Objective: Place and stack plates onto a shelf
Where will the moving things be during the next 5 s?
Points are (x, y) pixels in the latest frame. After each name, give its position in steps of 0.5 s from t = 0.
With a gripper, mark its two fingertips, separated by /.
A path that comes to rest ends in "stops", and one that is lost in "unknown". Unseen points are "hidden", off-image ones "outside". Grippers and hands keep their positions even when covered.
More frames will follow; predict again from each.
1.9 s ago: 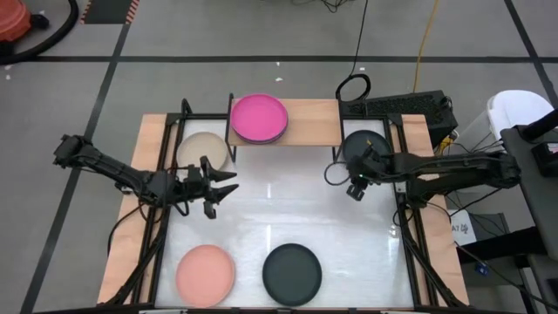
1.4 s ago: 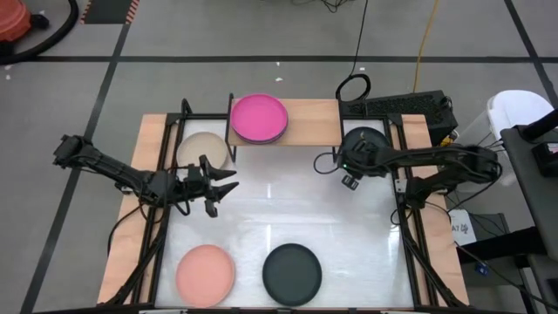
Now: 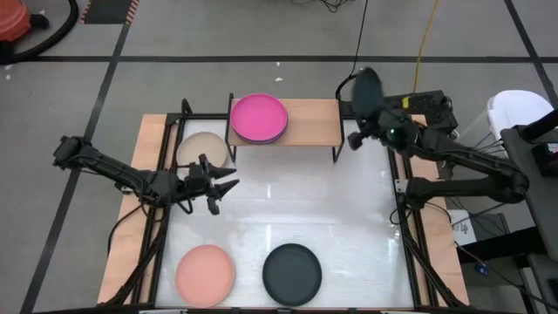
dark green plate: (367, 94) (313, 108) (315, 120) stops
robot's left gripper: (237, 171)/(240, 180) (238, 171)/(240, 180) (238, 171)/(240, 180) (238, 171)/(240, 180) (238, 172)/(240, 182) (238, 173)/(241, 182) (220, 170)/(224, 176) (213, 171)/(217, 176) (212, 168)/(216, 173) (212, 167)/(215, 172) (207, 167)/(207, 167)
robot's right gripper: (356, 115)/(356, 115) (314, 134)/(314, 134) (312, 145)/(312, 145) (308, 145)/(308, 143) (302, 142)/(303, 140) (305, 141)/(307, 134) (306, 168)/(306, 155) (305, 174)/(305, 162) stops

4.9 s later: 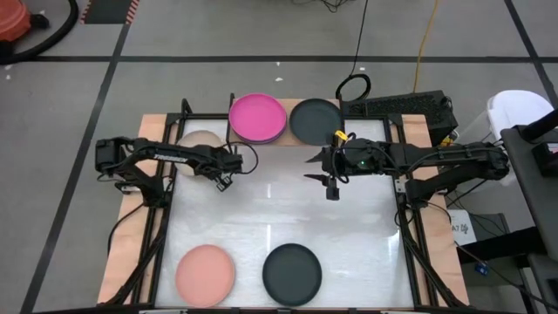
beige plate: (200, 153) (184, 138) (229, 120) (289, 101) (315, 114) (319, 116) (317, 122) stops
robot's left gripper: (211, 168)/(211, 169) (197, 155)/(197, 156) (222, 124)/(222, 124) (285, 132)/(285, 132) (307, 142)/(307, 142) (306, 136)/(305, 138) (305, 130)/(305, 140) (301, 125)/(302, 139) (285, 118)/(291, 136) (243, 135)/(249, 155) (242, 162)/(247, 179)
robot's right gripper: (305, 174)/(305, 163) (305, 175)/(305, 163) (313, 171)/(313, 159) (341, 148)/(343, 134) (348, 146)/(350, 133) (347, 147)/(349, 133) (340, 152)/(342, 139) (341, 151)/(342, 138) (340, 155)/(341, 142) (318, 189)/(317, 177) (299, 228)/(298, 217)

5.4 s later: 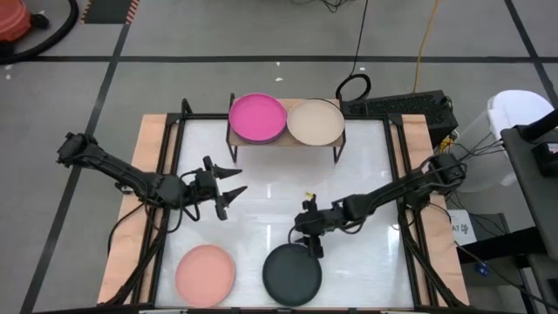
dark green plate: (292, 275) (298, 275) (303, 276) (302, 269) (302, 227) (307, 158) (312, 117) (312, 121) (313, 124) stops
robot's left gripper: (243, 171)/(247, 187) (242, 172)/(247, 186) (242, 171)/(247, 186) (242, 172)/(247, 186) (242, 172)/(247, 186) (242, 171)/(247, 186) (242, 171)/(247, 185) (242, 171)/(247, 185) (244, 175)/(248, 189) (248, 197)/(249, 212) (240, 226)/(239, 240)
robot's right gripper: (295, 241)/(294, 231) (295, 252)/(294, 242) (295, 248)/(294, 245) (295, 246)/(295, 246) (301, 205)/(301, 205) (329, 123)/(329, 123) (333, 94)/(333, 94) (330, 102)/(330, 102) (337, 103)/(341, 98) (355, 110)/(357, 103) (350, 124)/(353, 117)

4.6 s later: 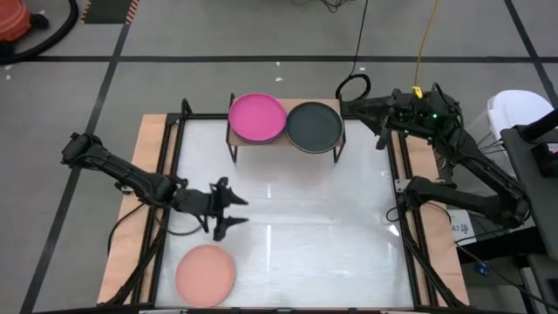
salmon pink plate: (205, 276) (205, 276) (207, 276) (210, 277) (214, 278) (235, 247) (260, 209) (284, 171) (304, 136) (314, 119) (314, 119)
robot's left gripper: (249, 204)/(249, 219) (236, 229)/(235, 243) (224, 235)/(223, 249) (221, 239)/(220, 253) (220, 249)/(219, 250) (237, 233)/(237, 233) (263, 195)/(263, 195) (265, 139)/(265, 140) (283, 110)/(283, 110) (296, 99)/(297, 99) (292, 100)/(293, 101)
robot's right gripper: (356, 112)/(358, 105) (347, 127)/(350, 120) (341, 136)/(343, 130) (341, 136)/(343, 130) (341, 136)/(343, 130) (345, 136)/(347, 129) (351, 144)/(353, 137) (355, 149)/(356, 143) (355, 152)/(356, 145) stops

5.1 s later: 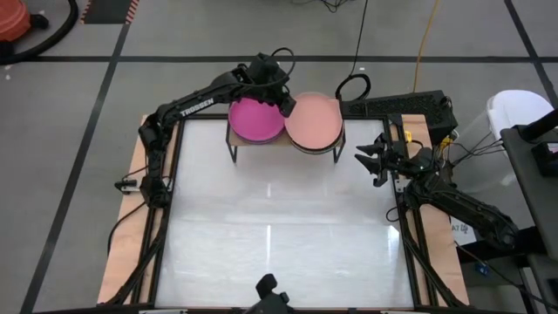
dark green plate: (314, 128) (314, 128) (314, 128) (314, 126) (315, 120) stops
robot's left gripper: (292, 100)/(294, 103) (292, 93)/(297, 100) (287, 75)/(292, 86) (258, 90)/(263, 102) (255, 108)/(259, 120) (253, 114)/(257, 126) (230, 135)/(233, 148) (211, 155)/(213, 166) (216, 167)/(218, 178) (219, 173)/(220, 183) (220, 175)/(221, 184)
robot's right gripper: (354, 155)/(355, 148) (353, 156)/(354, 149) (342, 159)/(342, 151) (324, 162)/(324, 155) (321, 151)/(323, 144) (321, 152)/(323, 145) (336, 150)/(338, 142) (355, 154)/(357, 145) (353, 168)/(353, 160) (348, 174)/(349, 167) (347, 175)/(348, 168)

